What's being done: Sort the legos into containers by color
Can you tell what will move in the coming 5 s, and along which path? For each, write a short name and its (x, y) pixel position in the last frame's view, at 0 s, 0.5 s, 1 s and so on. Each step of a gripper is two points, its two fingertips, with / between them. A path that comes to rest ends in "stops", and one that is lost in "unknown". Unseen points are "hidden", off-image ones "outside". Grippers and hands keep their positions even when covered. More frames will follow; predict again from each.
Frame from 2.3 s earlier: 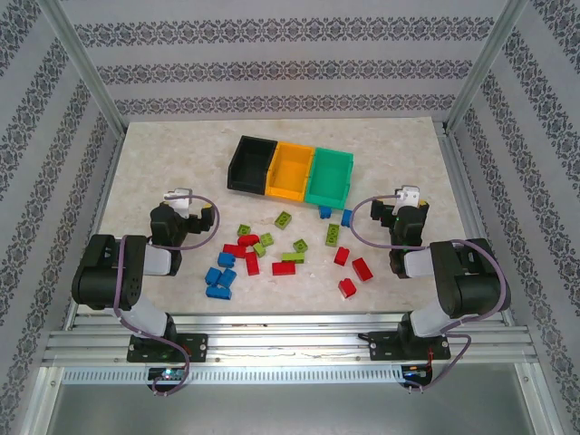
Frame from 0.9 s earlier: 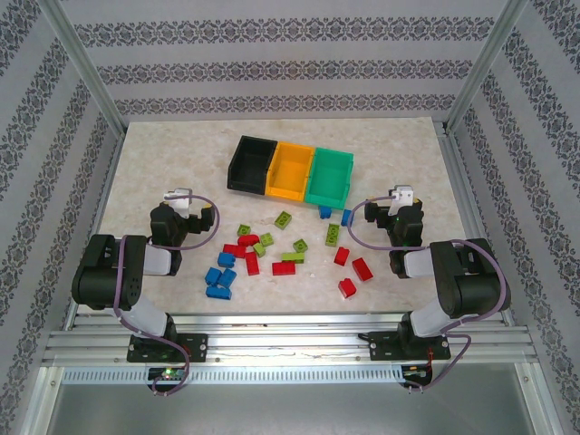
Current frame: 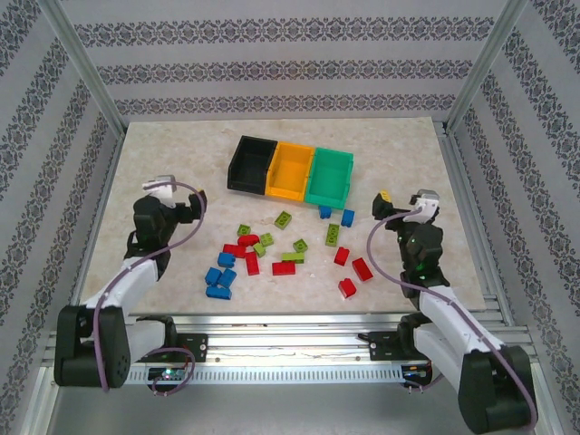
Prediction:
black bin: (252, 165) (252, 165) (252, 165) (252, 165) (252, 165) (252, 165) (252, 165) (252, 165) (248, 169) (239, 179) (235, 183)
orange bin: (290, 171) (290, 171) (290, 171) (290, 171) (290, 171) (290, 171) (290, 171) (290, 171) (287, 174) (279, 180) (275, 182)
green bin: (329, 178) (329, 178) (329, 178) (329, 178) (329, 178) (329, 178) (329, 178) (329, 178) (326, 178) (319, 180) (316, 180)
small blue brick: (227, 260) (227, 260) (227, 260) (227, 260) (227, 260) (227, 260) hidden hidden hidden (231, 195) hidden
robot's left gripper: (168, 192)/(199, 191) (193, 214)/(218, 204) (222, 249)/(251, 245) (224, 239)/(247, 240) (214, 258)/(236, 259) (217, 262)/(234, 263) (222, 249)/(234, 249) (250, 174)/(260, 174) (241, 174)/(250, 175) (224, 195)/(236, 197) (222, 181)/(242, 183)
robot's right gripper: (384, 191)/(417, 195) (337, 205)/(361, 207) (304, 229)/(329, 222) (302, 229)/(327, 220) (300, 230)/(325, 221) (300, 230)/(325, 221) (299, 230)/(325, 221) (299, 230)/(325, 220) (301, 226)/(328, 215) stops

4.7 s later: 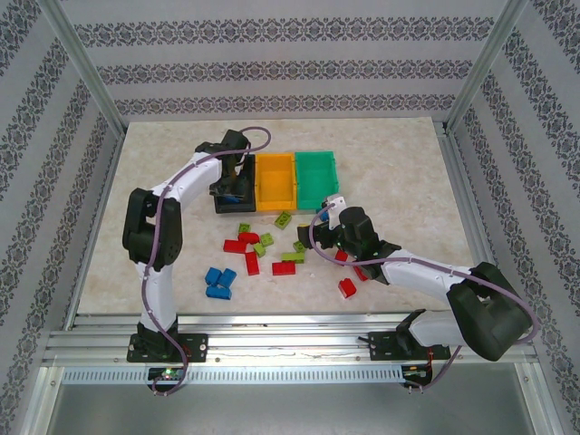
small blue brick: (213, 276) (213, 276) (213, 276) (213, 276) hidden hidden hidden (244, 192) stops
small blue brick: (227, 278) (227, 278) (227, 278) (227, 278) (227, 277) (227, 276) (227, 275) (227, 275) (227, 275) (227, 275) (229, 262)
robot's left gripper: (222, 193)/(239, 196) (218, 190)/(239, 191) (200, 272)/(222, 270) (206, 281)/(223, 279) (209, 276)/(219, 275) (215, 239)/(224, 238) (223, 188)/(239, 188) (210, 214)/(233, 214) (212, 268)/(233, 268) (217, 283)/(233, 285) (225, 261)/(234, 263)

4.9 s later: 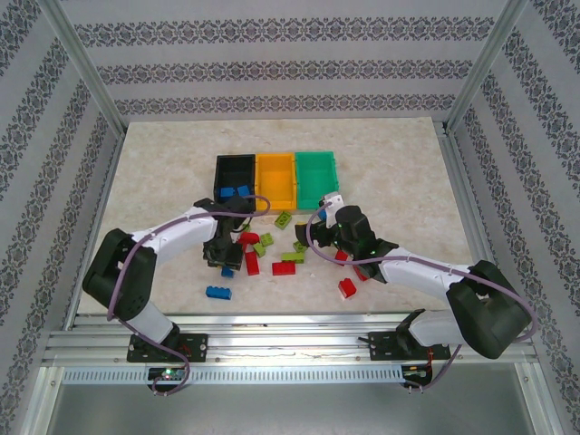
small blue brick: (227, 269) (235, 232) (236, 190) stops
robot's left gripper: (223, 267)/(233, 269) (229, 231)/(238, 232) (224, 175)/(242, 177) (214, 215)/(233, 216) (199, 282)/(220, 278) (203, 300)/(230, 294) (205, 295)/(233, 292) (208, 295)/(232, 294) (221, 281)/(241, 280) (236, 196)/(255, 195) (226, 154)/(250, 155)

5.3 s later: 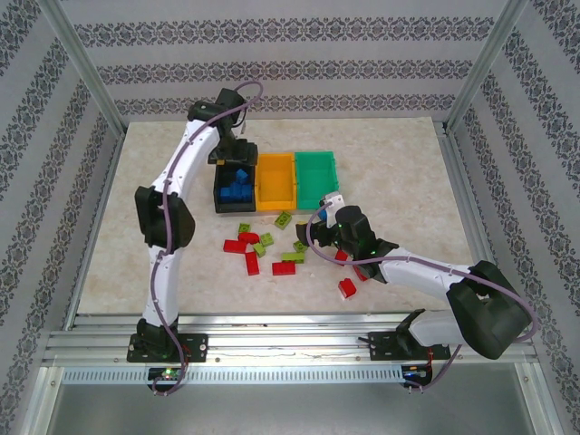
robot's left gripper: (223, 162)/(248, 163) (210, 188)/(235, 191) (210, 199)/(234, 201) (210, 195)/(234, 198) (202, 193)/(227, 196) (190, 189)/(215, 189) (189, 186)/(214, 186) (190, 186)/(215, 185) (193, 185)/(217, 185) stops
robot's right gripper: (300, 223)/(328, 213) (319, 213)/(347, 209) (349, 212)/(365, 216) (342, 211)/(352, 214) (340, 205)/(349, 207) (274, 163)/(282, 163) (237, 141)/(248, 142) (249, 171)/(262, 171) (297, 209)/(310, 208) (315, 199)/(329, 201) (310, 195)/(323, 195)

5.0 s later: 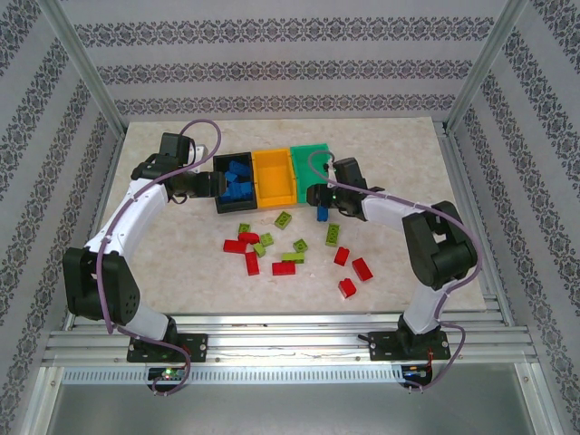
small blue brick: (323, 213) hidden hidden hidden (240, 177) stops
robot's right gripper: (310, 195)/(323, 195) (317, 212)/(331, 210) (316, 212)/(323, 211) (292, 197)/(298, 196) (246, 161)/(254, 161) (246, 174)/(256, 174) (272, 204)/(284, 202) (280, 215)/(295, 212) (277, 221)/(295, 218) (272, 219)/(289, 216) (273, 224)/(286, 220)

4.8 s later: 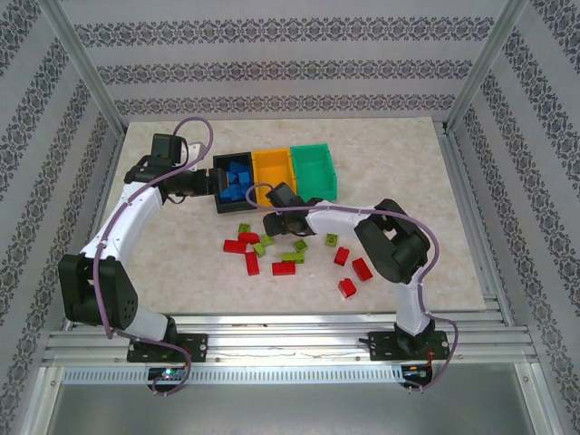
long lime green brick: (333, 235) (333, 235) (333, 235) (333, 235) (333, 235) (333, 235) hidden hidden hidden (273, 191) (273, 191)
robot's right gripper: (272, 224)/(287, 220) (272, 218)/(285, 215) (258, 176)/(276, 171) (273, 211)/(293, 203) (317, 226)/(337, 224) (323, 236)/(342, 235) (319, 236)/(329, 233) (301, 213)/(310, 211) (268, 175)/(282, 172) (287, 218)/(300, 214) (295, 246)/(309, 240)

